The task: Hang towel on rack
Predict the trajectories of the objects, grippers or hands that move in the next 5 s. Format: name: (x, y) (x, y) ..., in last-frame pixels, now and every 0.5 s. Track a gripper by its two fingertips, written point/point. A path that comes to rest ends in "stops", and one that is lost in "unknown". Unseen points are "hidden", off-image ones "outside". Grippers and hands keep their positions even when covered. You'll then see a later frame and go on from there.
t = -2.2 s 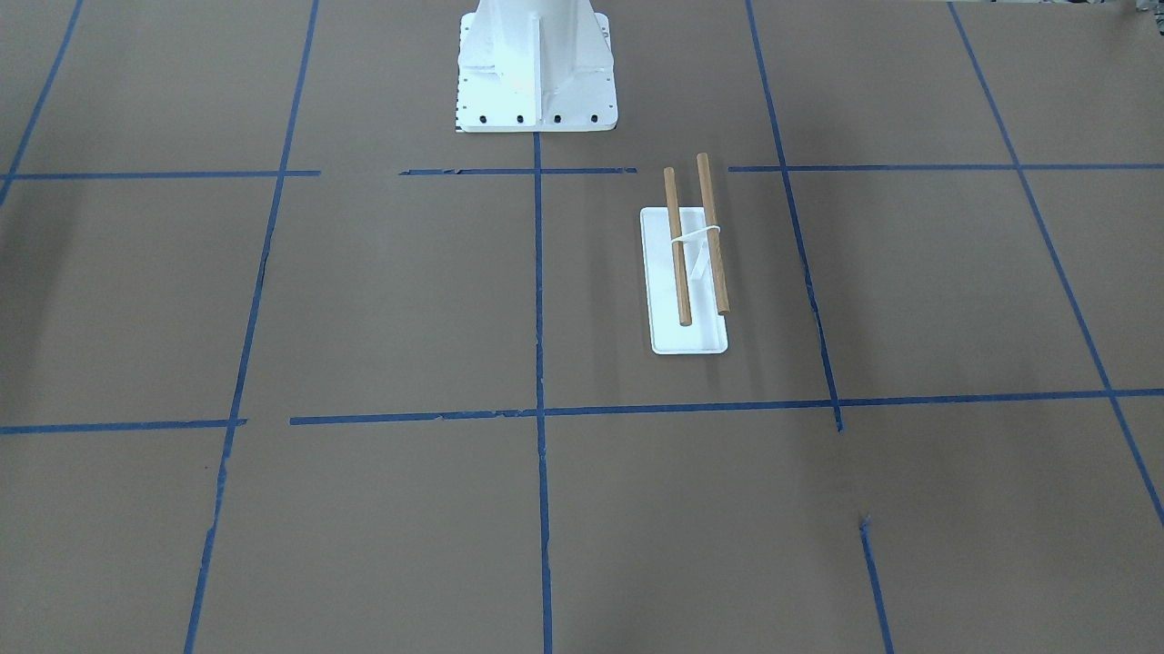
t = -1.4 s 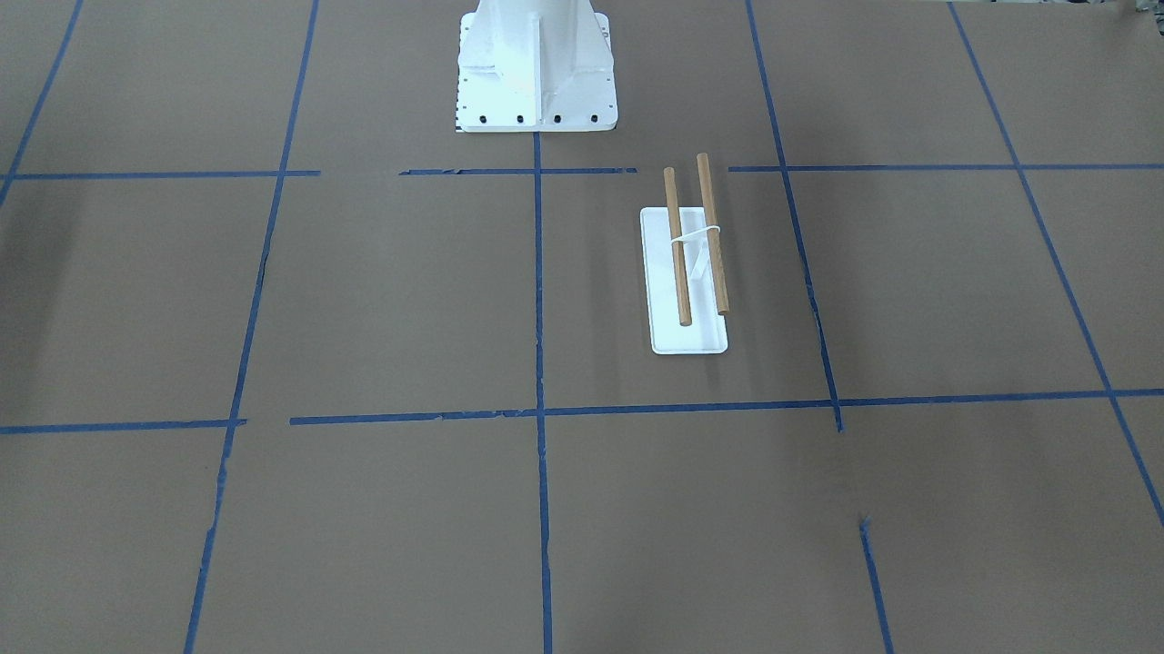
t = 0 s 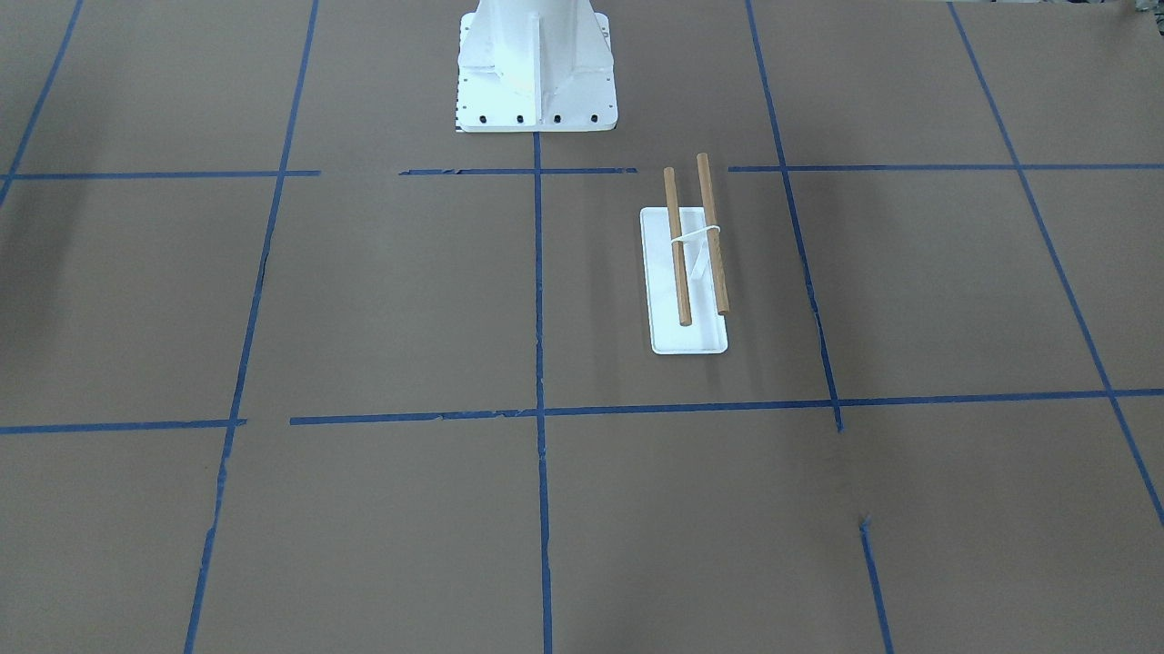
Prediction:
robot's left gripper: outside outside outside outside outside outside outside outside outside (1116, 289)/(1039, 260) (879, 290)/(810, 253)
robot's right gripper: outside outside outside outside outside outside outside outside outside (130, 346)/(127, 348) (265, 319)/(262, 321)

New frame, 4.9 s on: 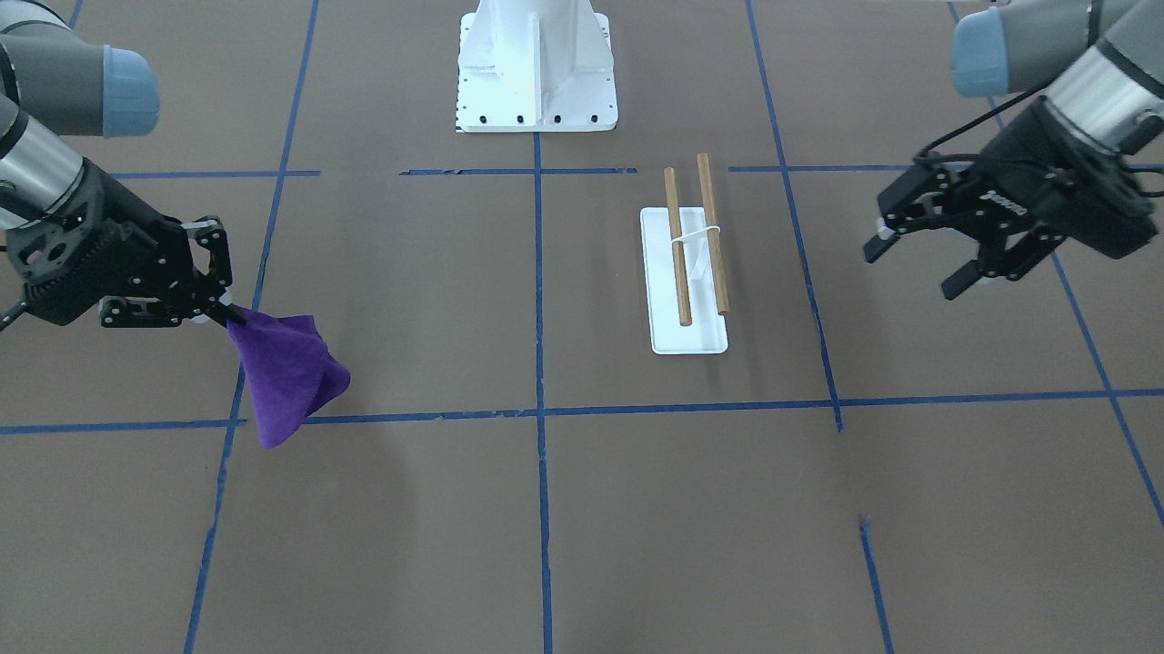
purple towel: (287, 372) (356, 359) (444, 313) (500, 278) (519, 259) (538, 240) (526, 241) (531, 240) (538, 238) (547, 237) (567, 252)
robot's left gripper: (943, 293)/(870, 259) (748, 274)/(688, 235) (680, 264)/(623, 226) (645, 246)/(589, 206) (606, 224)/(565, 191) (599, 216)/(556, 183) (654, 258)/(598, 242) (645, 258)/(587, 254) (612, 240)/(561, 238) (582, 234)/(571, 234) (578, 229)/(577, 229)
robot's right gripper: (241, 323)/(239, 325) (327, 304)/(325, 306) (423, 246)/(421, 249) (488, 209)/(486, 212) (504, 191)/(502, 193) (520, 172)/(518, 175) (511, 175)/(509, 178) (533, 174)/(531, 177) (547, 167)/(545, 170) stops

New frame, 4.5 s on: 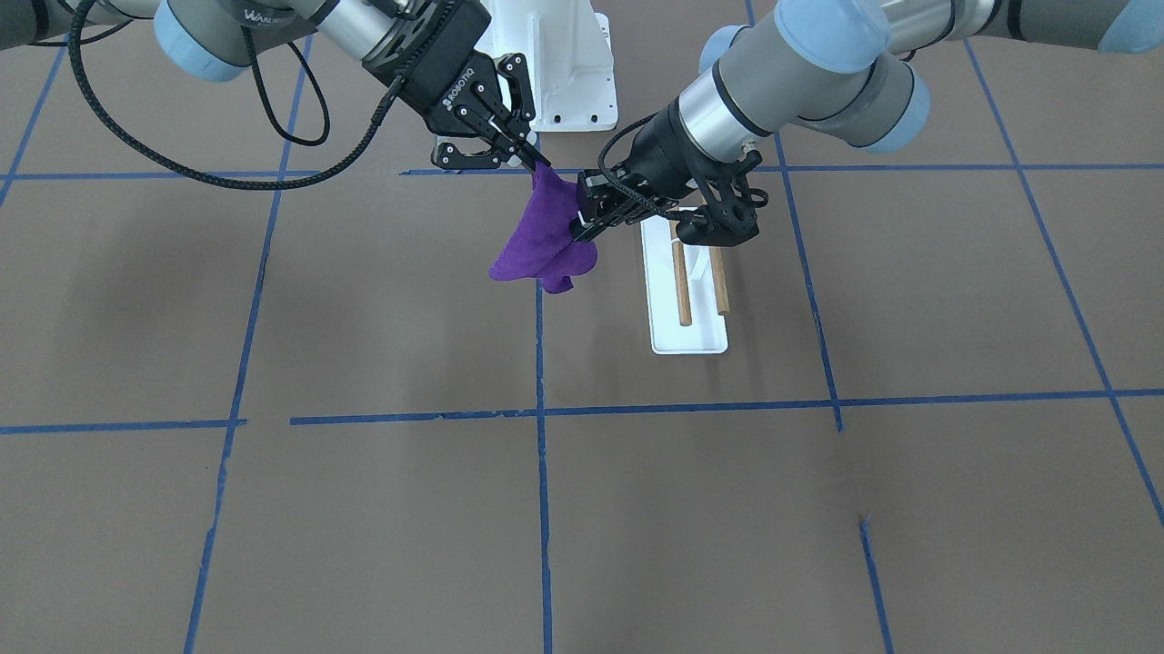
purple towel: (546, 236) (565, 251) (585, 267) (605, 274) (633, 275) (672, 282) (711, 290) (708, 294) (699, 299) stops
robot's left gripper: (585, 235)/(569, 234) (578, 229)/(577, 229) (582, 232)/(581, 232) (599, 234)/(598, 234) (682, 252)/(681, 252) (777, 272)/(776, 271) (808, 277)/(807, 277) (840, 284)/(805, 276) (965, 299)/(900, 277) outside/(1104, 270) outside
robot's right gripper: (546, 170)/(544, 172) (543, 171)/(541, 174) (537, 163)/(529, 174) (515, 135)/(463, 189) (436, 198)/(365, 235) (327, 255)/(245, 281) (253, 273)/(168, 300) (190, 281)/(101, 309) (8, 305)/outside outside outside

